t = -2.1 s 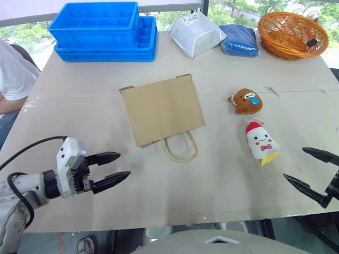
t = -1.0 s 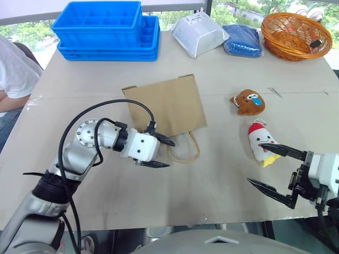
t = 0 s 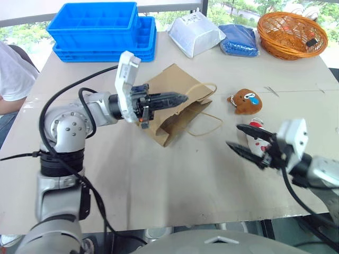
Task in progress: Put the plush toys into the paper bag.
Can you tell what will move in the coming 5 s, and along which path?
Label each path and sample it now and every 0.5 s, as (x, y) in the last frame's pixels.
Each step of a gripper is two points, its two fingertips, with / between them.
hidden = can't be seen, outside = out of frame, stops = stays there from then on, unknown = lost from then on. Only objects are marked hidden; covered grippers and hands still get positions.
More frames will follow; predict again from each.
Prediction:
brown paper bag: (172, 105) (171, 106) (149, 112) (152, 117) (157, 120) (157, 119) (156, 119) (159, 116) (169, 105) (181, 97) (179, 96)
left gripper: (188, 97)/(188, 99) (194, 88)/(194, 90) (194, 86)/(194, 88) (192, 85)/(193, 87) (196, 93)/(196, 95) (195, 94)/(196, 96) (190, 91)/(191, 93) (193, 78)/(194, 80) (190, 51)/(191, 54) (183, 75)/(184, 77) (187, 73)/(188, 75)
right gripper: (236, 126)/(226, 142) (195, 118)/(194, 121) (169, 121)/(169, 124) (183, 124)/(182, 128) (206, 120)/(205, 123) (199, 104)/(198, 108) (182, 123)/(182, 126) (167, 131)/(166, 134) (175, 123)/(173, 128) (204, 122)/(199, 129) (260, 138)/(250, 148)

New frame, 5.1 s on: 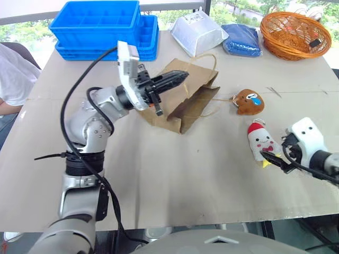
brown paper bag: (179, 96) (178, 97) (177, 96) (175, 94) (174, 94) (176, 94) (178, 95) (178, 96) (176, 95) (171, 94) (169, 92)
white plush toy with red cap: (263, 142) (250, 98) (221, 87) (198, 106) (190, 112) (184, 109) (178, 106) (175, 105) (174, 105) (173, 104) (171, 100)
brown plush toy: (248, 102) (248, 102) (248, 102) (248, 102) (248, 102) (248, 102) (248, 102) (251, 97) (230, 92) (198, 100) (211, 105)
left gripper: (188, 72)/(189, 75) (190, 68)/(191, 71) (187, 58)/(188, 60) (189, 57)/(190, 59) (192, 63)/(193, 65) (190, 65)/(191, 67) (188, 67)/(189, 69) (187, 66)/(188, 69) (188, 65)/(189, 67) (190, 67)/(191, 69) (186, 70)/(187, 72)
right gripper: (271, 141)/(260, 152) (253, 106)/(245, 113) (224, 95)/(218, 100) (205, 109)/(200, 115) (208, 111)/(203, 118) (227, 104)/(220, 113) (246, 97)/(236, 107) (250, 96)/(243, 104) (229, 93)/(226, 97) (195, 94)/(189, 105) (213, 88)/(199, 110)

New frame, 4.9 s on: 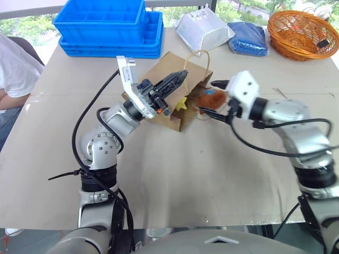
brown paper bag: (169, 92) (168, 94) (168, 94) (162, 98) (147, 105) (151, 106) (149, 107) (159, 104) (202, 96) (208, 104) (211, 104)
white plush toy with red cap: (171, 99) (170, 105) (170, 105) (169, 106) hidden hidden hidden hidden (201, 107) (195, 114) (197, 115)
brown plush toy: (211, 100) (211, 118) (206, 113) (182, 100) (168, 99) (168, 97) (167, 99) (174, 96) (201, 87) (208, 96) (211, 99)
left gripper: (186, 70)/(188, 72) (186, 70)/(187, 72) (187, 70)/(188, 72) (188, 68)/(189, 70) (185, 68)/(186, 70) (181, 69)/(182, 72) (179, 71)/(180, 73) (174, 64)/(175, 66) (178, 48)/(179, 50) (192, 54)/(193, 58) (175, 83)/(181, 96)
right gripper: (210, 83)/(197, 107) (221, 104)/(209, 119) (210, 108)/(207, 115) (182, 96)/(179, 103) (182, 93)/(175, 110) (210, 92)/(198, 109) (197, 106)/(195, 108) (205, 87)/(204, 89) (221, 41)/(219, 43) (220, 61)/(216, 65) (232, 84)/(219, 97)

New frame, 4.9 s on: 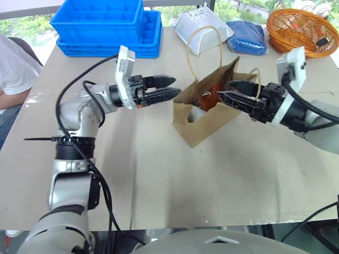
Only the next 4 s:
brown paper bag: (211, 104) (211, 104) (215, 104) (223, 103) (227, 103) (227, 103) (229, 102) (227, 104) (206, 110)
white plush toy with red cap: (197, 115) (197, 115) (201, 115) (211, 115) (218, 117) (217, 116) hidden hidden hidden
brown plush toy: (211, 99) (211, 99) (213, 98) (221, 98) (225, 98) (224, 98) (230, 96) (237, 92) hidden
left gripper: (176, 79)/(181, 91) (172, 99)/(180, 116) (178, 112)/(188, 134) (192, 113)/(204, 135) (200, 108)/(215, 128) (197, 114)/(208, 135) (201, 108)/(214, 127) (196, 109)/(204, 114) (174, 111)/(177, 113)
right gripper: (229, 83)/(217, 93) (245, 89)/(229, 115) (249, 113)/(236, 144) (254, 122)/(243, 156) (249, 127)/(238, 160) (221, 131)/(221, 133) (206, 124)/(205, 127) (208, 127)/(207, 131) (228, 131)/(225, 137)

